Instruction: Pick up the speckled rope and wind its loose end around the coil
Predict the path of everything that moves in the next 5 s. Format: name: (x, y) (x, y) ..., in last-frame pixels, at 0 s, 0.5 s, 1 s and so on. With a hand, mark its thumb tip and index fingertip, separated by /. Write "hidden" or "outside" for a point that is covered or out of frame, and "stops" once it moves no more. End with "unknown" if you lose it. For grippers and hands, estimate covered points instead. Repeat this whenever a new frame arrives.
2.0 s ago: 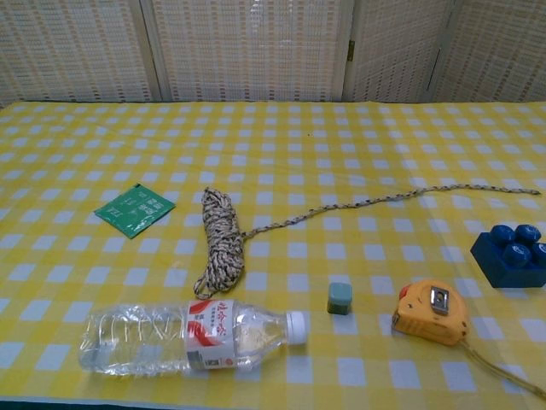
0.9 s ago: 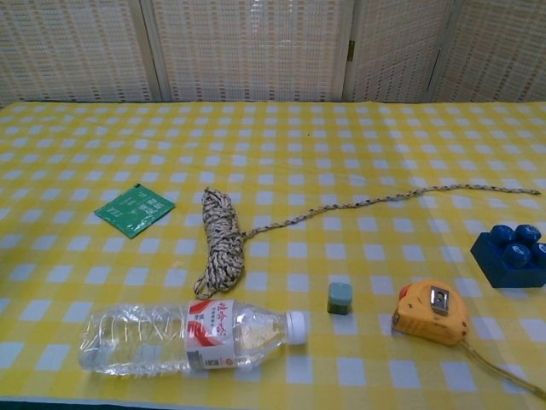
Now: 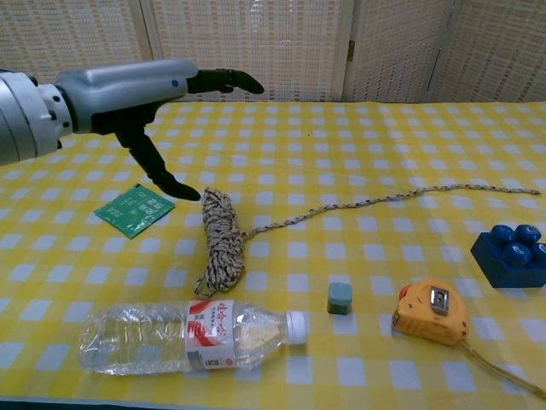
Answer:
speckled rope coil: (230, 237) (230, 237) (230, 237) (229, 237) (202, 217) (199, 209) (199, 209) (200, 210) (205, 194) (212, 165) (215, 160)
green tea packet: (135, 210) (135, 210) (135, 210) (135, 210) (136, 209) (140, 201) stops
left robot hand: (198, 197)/(262, 91) (233, 245)/(287, 154) (258, 251)/(299, 166) (248, 256)/(283, 178) (191, 243)/(222, 173) (175, 229)/(194, 179) (177, 234)/(191, 194) (181, 228)/(188, 196) (188, 212)/(193, 182) (195, 184)/(200, 150) (196, 180)/(202, 143)

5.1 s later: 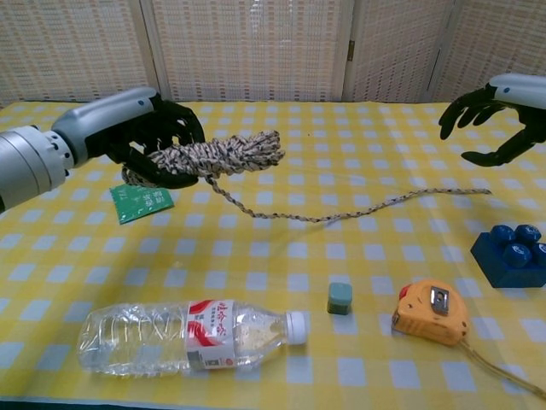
speckled rope coil: (215, 160) (214, 168) (212, 172) (208, 174) (205, 176) (204, 178) (203, 176) (210, 159) (246, 139) (260, 147) (239, 140)
left robot hand: (196, 180)/(202, 143) (196, 188)/(202, 152) (194, 192)/(201, 157) (190, 195)/(197, 160) (188, 197)/(195, 163) (187, 198)/(194, 164) (186, 196)/(192, 162) (192, 178)/(198, 143) (225, 160)/(233, 121) (246, 168)/(251, 131) (235, 157)/(228, 126)
right robot hand: (463, 155)/(443, 137) (417, 181)/(400, 165) (399, 202)/(383, 186) (387, 209)/(376, 197) (380, 209)/(378, 204) (380, 209)/(372, 201) (378, 211)/(377, 204) (372, 194)/(373, 188) (339, 126)/(341, 119) (287, 47)/(294, 41) (267, 33)/(275, 26)

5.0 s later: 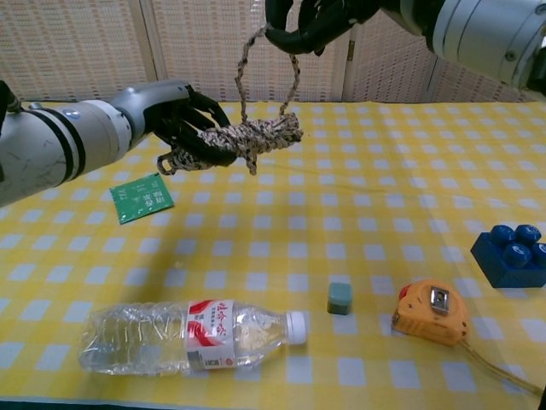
speckled rope coil: (239, 140) (202, 83) (183, 27) (222, 38) (243, 77) (232, 105) (209, 128) (196, 91) (172, 49) (154, 42) (148, 40)
left robot hand: (235, 157)/(228, 126) (195, 96)/(182, 78) (177, 32)/(173, 10) (214, 51)/(201, 15) (222, 104)/(225, 61) (211, 133)/(217, 91) (195, 149)/(199, 114) (193, 107)/(186, 71) (166, 67)/(158, 30) (148, 60)/(140, 20) (142, 58)/(134, 18)
right robot hand: (267, 33)/(275, 26) (311, 109)/(316, 102) (312, 124)/(317, 117) (282, 97)/(288, 90) (277, 69)/(279, 60) (271, 58)/(274, 49) (262, 60)/(269, 52) (243, 80)/(228, 50) (376, 68)/(345, 29) (516, 83)/(474, 11) outside

